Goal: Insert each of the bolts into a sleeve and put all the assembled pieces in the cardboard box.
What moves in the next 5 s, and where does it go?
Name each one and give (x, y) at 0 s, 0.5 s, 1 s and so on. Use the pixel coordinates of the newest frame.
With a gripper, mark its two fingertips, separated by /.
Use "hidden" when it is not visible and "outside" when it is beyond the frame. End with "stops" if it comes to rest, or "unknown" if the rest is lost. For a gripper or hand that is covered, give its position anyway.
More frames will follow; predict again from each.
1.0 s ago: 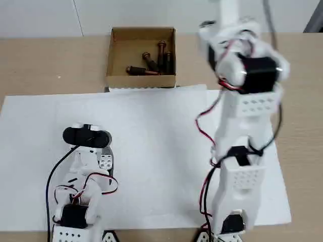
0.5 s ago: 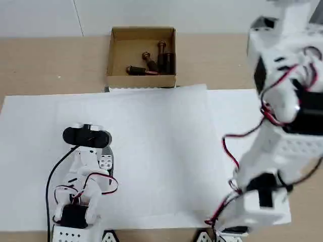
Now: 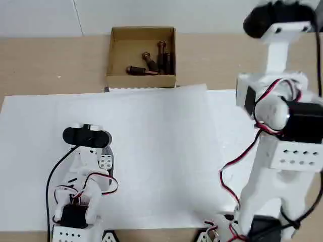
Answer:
right gripper: (262, 82)/(253, 81) (247, 110)/(240, 109) (239, 121)/(232, 121) (230, 131)/(225, 132) (222, 142)/(217, 143) stops

